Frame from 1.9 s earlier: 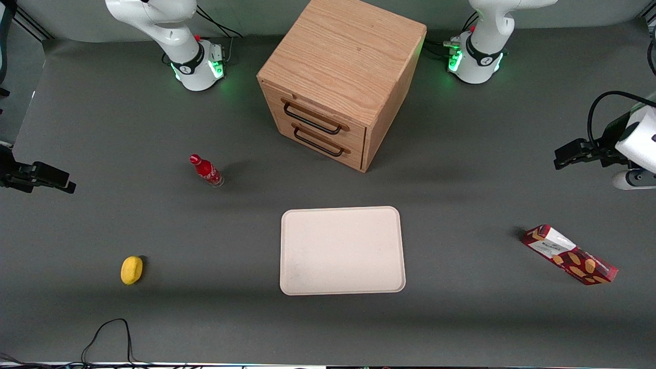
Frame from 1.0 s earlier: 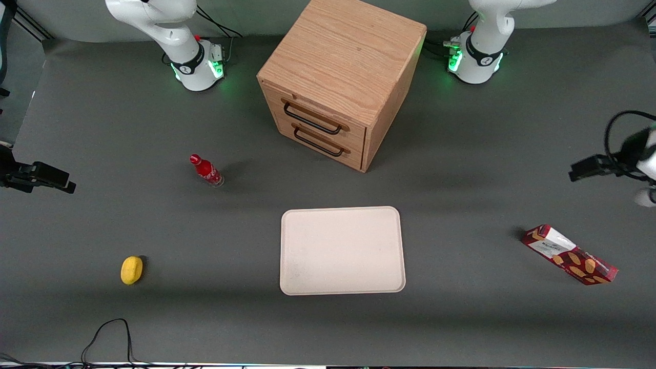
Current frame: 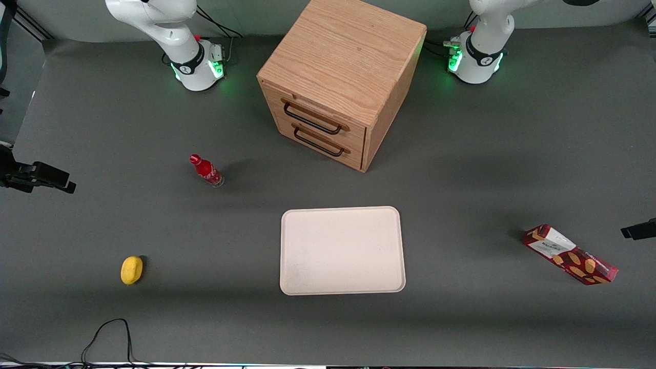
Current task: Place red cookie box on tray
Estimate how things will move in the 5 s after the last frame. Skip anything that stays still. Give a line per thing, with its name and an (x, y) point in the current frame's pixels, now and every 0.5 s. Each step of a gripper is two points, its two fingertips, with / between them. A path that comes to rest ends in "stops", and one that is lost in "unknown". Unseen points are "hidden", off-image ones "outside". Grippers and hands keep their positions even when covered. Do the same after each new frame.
red cookie box: (570, 255) (570, 255) (570, 255) (570, 255) (570, 255) (570, 255) (570, 257) (589, 256) (645, 223) (591, 213) (538, 204)
gripper: (625, 233)/outside (626, 245)/(642, 214) (603, 264)/(615, 235) (578, 271)/(591, 246) (567, 270)/(582, 247) (566, 266)/(577, 249) (570, 258)/(570, 257) (591, 257)/(591, 257) outside outside (544, 206)/(545, 205)

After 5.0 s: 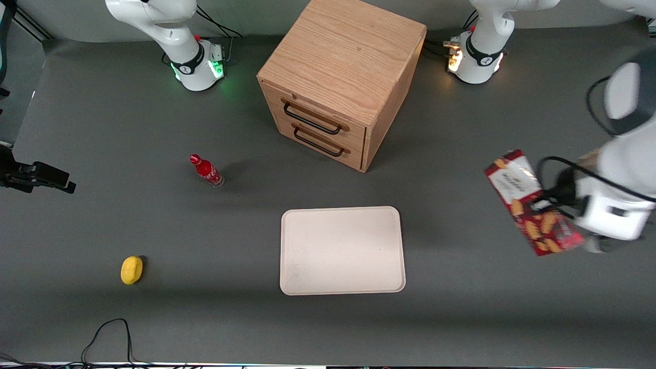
red cookie box: (533, 203) (458, 199) (409, 203) (397, 221) (390, 237) stops
gripper: (534, 204)/(535, 204) (437, 193)/(438, 193) (406, 189)/(407, 189) (395, 216)/(396, 217) (392, 238)/(392, 238) (388, 243)/(389, 243) (382, 243)/(395, 244) (391, 214)/(427, 215) (431, 182)/(472, 180) (506, 170)/(547, 169) (546, 177)/(587, 173)

